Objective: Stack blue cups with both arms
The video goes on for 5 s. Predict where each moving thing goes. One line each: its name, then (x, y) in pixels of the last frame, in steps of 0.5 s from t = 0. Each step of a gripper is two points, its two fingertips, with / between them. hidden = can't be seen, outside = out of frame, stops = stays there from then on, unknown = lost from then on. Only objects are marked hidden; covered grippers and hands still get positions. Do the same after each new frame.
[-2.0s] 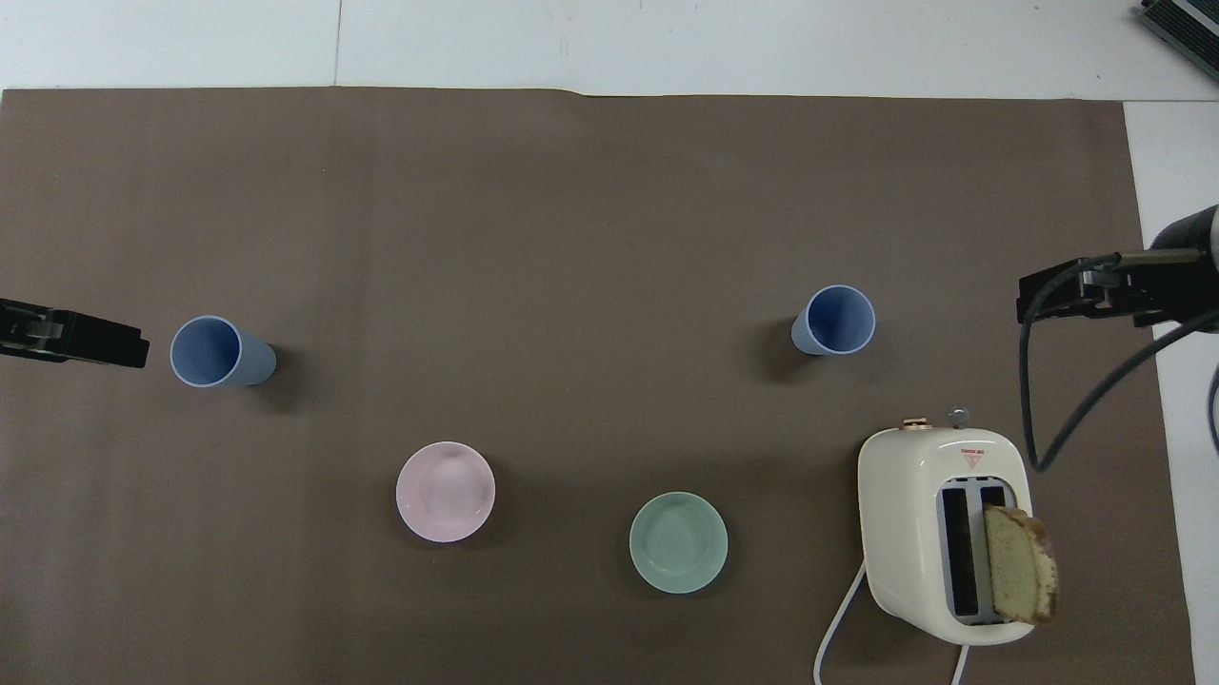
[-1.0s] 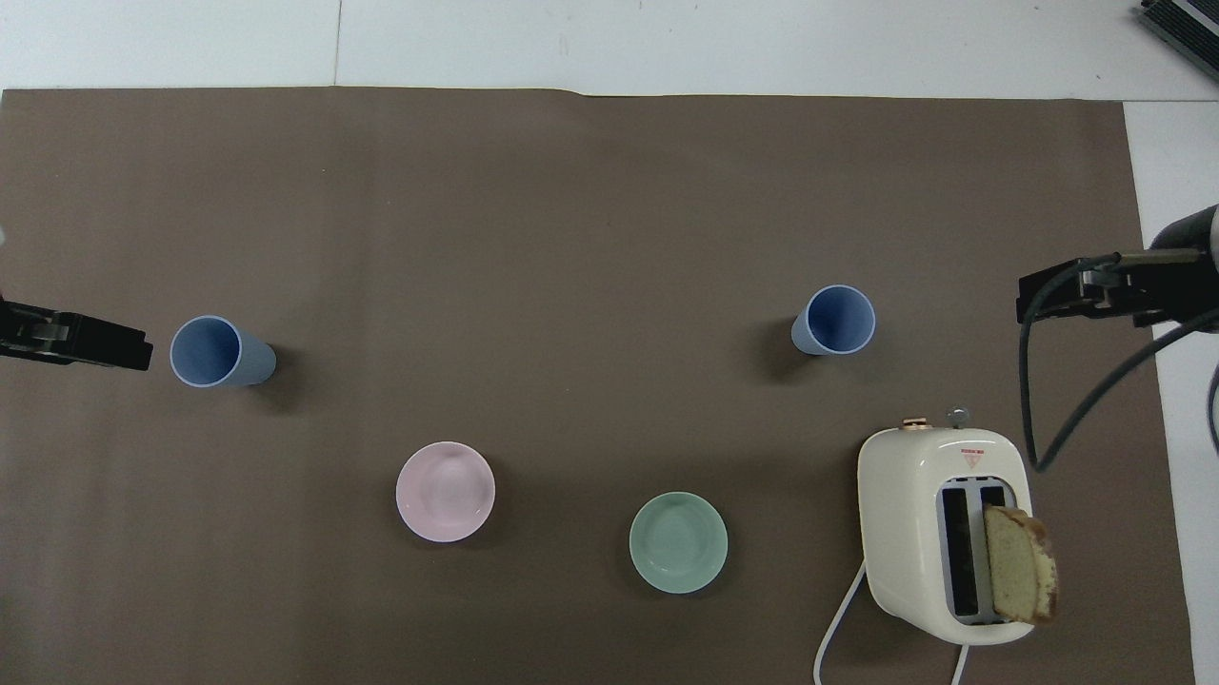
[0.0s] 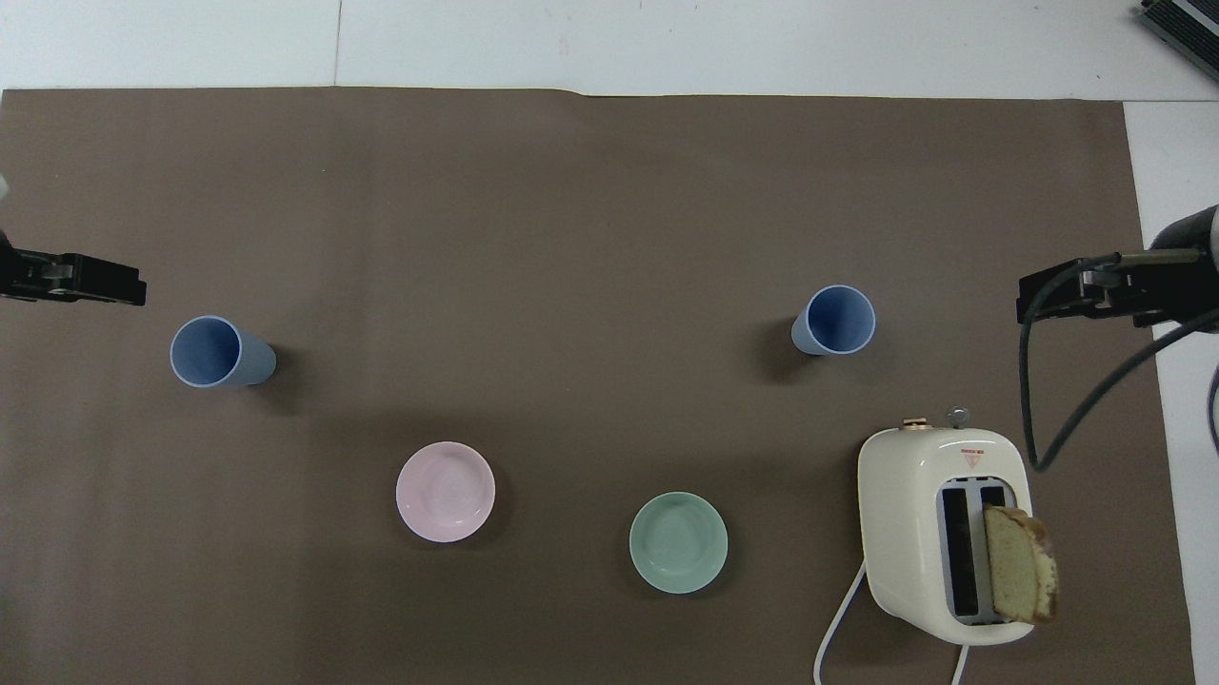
blue cup: (219, 354) (219, 354) (219, 354) (219, 354) (221, 343) (237, 291) (442, 296) (541, 317) (557, 325) (555, 333) (554, 335)
robot's left gripper: (136, 292)/(36, 290) (183, 312)/(102, 317) (212, 332)/(137, 337) (212, 344)/(139, 348) (203, 350)/(185, 351) (199, 292)/(196, 292) (410, 304)/(407, 304) (512, 324)/(509, 324) (532, 333)/(529, 334) (536, 335)/(523, 338) (529, 302)/(460, 319)

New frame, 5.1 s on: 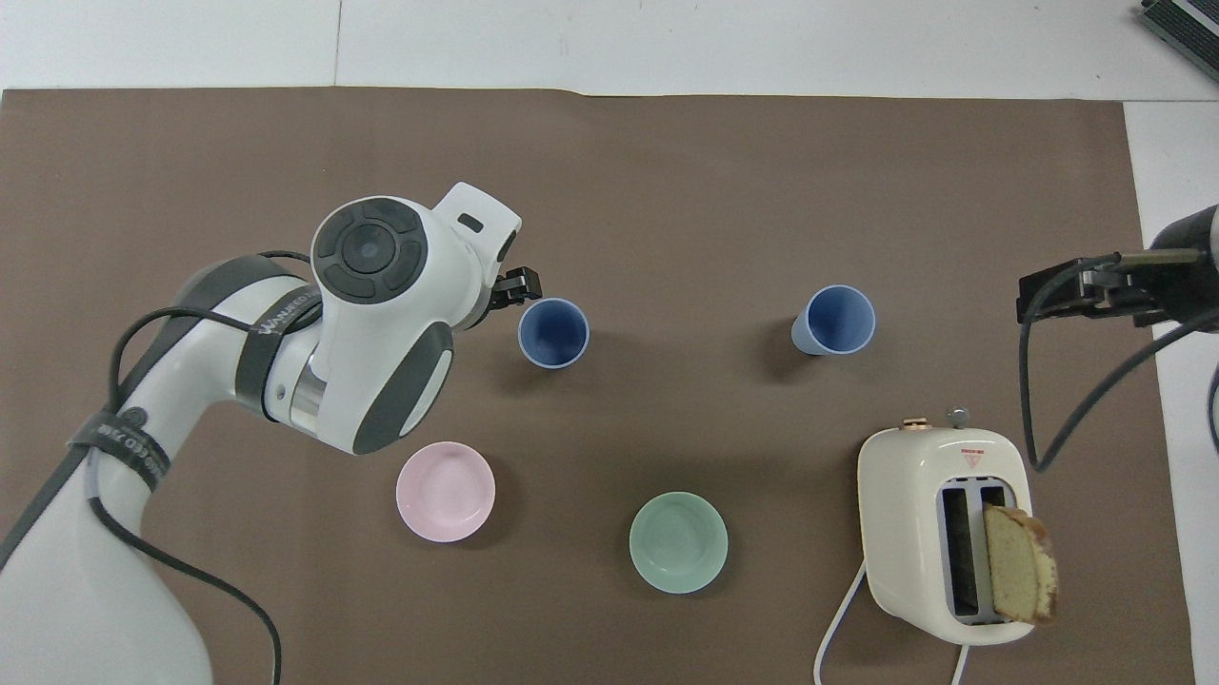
blue cup: (834, 322) (834, 322) (834, 322) (834, 322) (834, 322) (834, 322) (829, 312) (801, 299) (720, 280) (609, 265) (561, 268)
robot's left gripper: (513, 295)/(439, 312) (338, 300)/(253, 295) (256, 317)/(161, 306) (189, 328)/(91, 315) (149, 343)/(40, 329) (148, 335)/(39, 328) (144, 338)/(34, 331) stops
robot's right gripper: (1136, 314)/(1026, 311) (1100, 311)/(997, 307) (1010, 311)/(925, 308) (941, 310)/(866, 309) (910, 306)/(842, 304) (889, 309)/(844, 313) (864, 310)/(861, 310) (845, 293)/(842, 294) (742, 297)/(739, 297) (642, 275)/(638, 275) (601, 272)/(597, 272)

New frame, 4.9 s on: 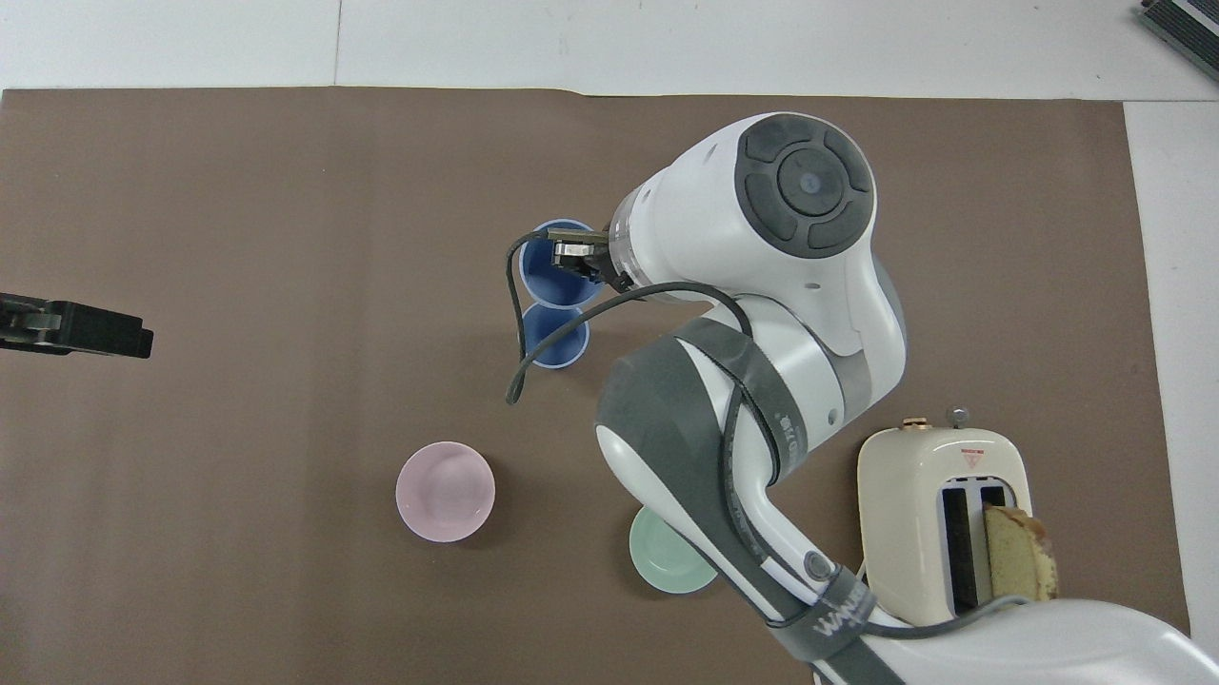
blue cup: (562, 266) (560, 272) (558, 291) (556, 307) (555, 318) (553, 330) (542, 347) (548, 334) stops
robot's right gripper: (604, 273)/(600, 273) (601, 277)/(597, 276) (597, 298)/(593, 298) (595, 307)/(592, 306) (597, 316)/(594, 316) (594, 333)/(590, 332) (607, 334)/(579, 331) (618, 332)/(567, 326) (708, 287)/(631, 275) (878, 242)/(792, 239) (1022, 247)/(925, 250)

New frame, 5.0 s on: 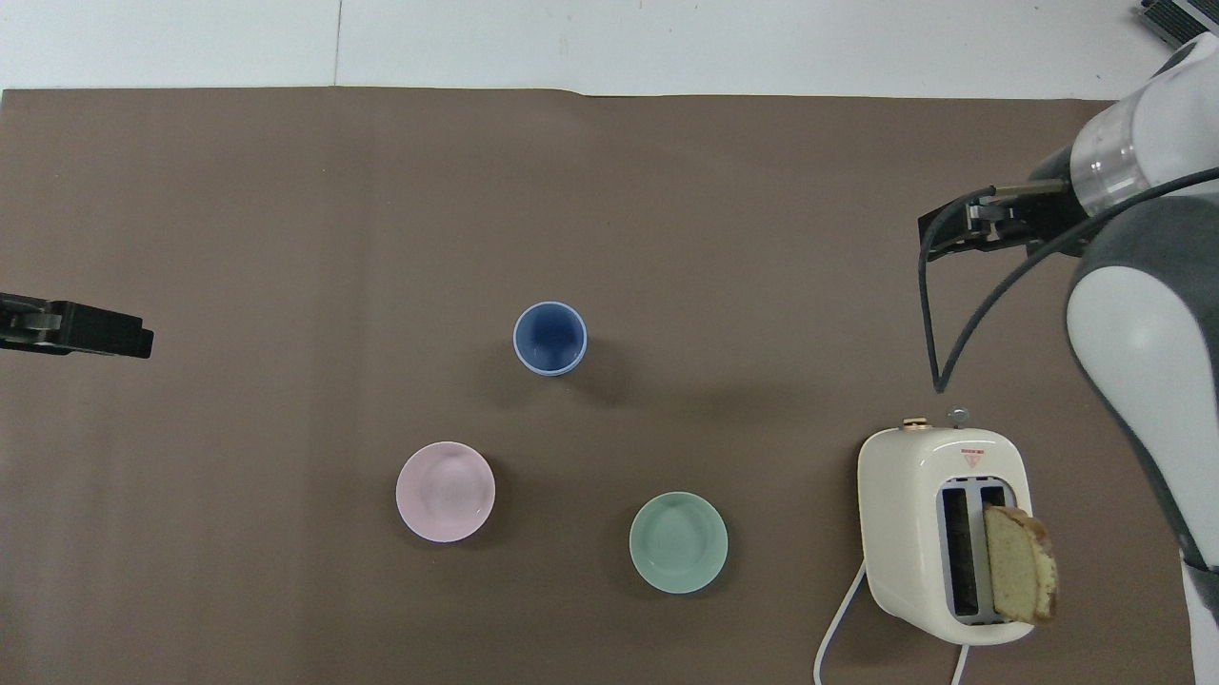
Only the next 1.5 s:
robot's left gripper: (141, 343)/(31, 336) (141, 343)/(31, 336) (141, 343)/(31, 336) (111, 349)/outside
robot's right gripper: (1025, 247)/(928, 250) (1119, 265)/(1012, 268) (1124, 295)/(1012, 299) (1110, 299)/(998, 303)

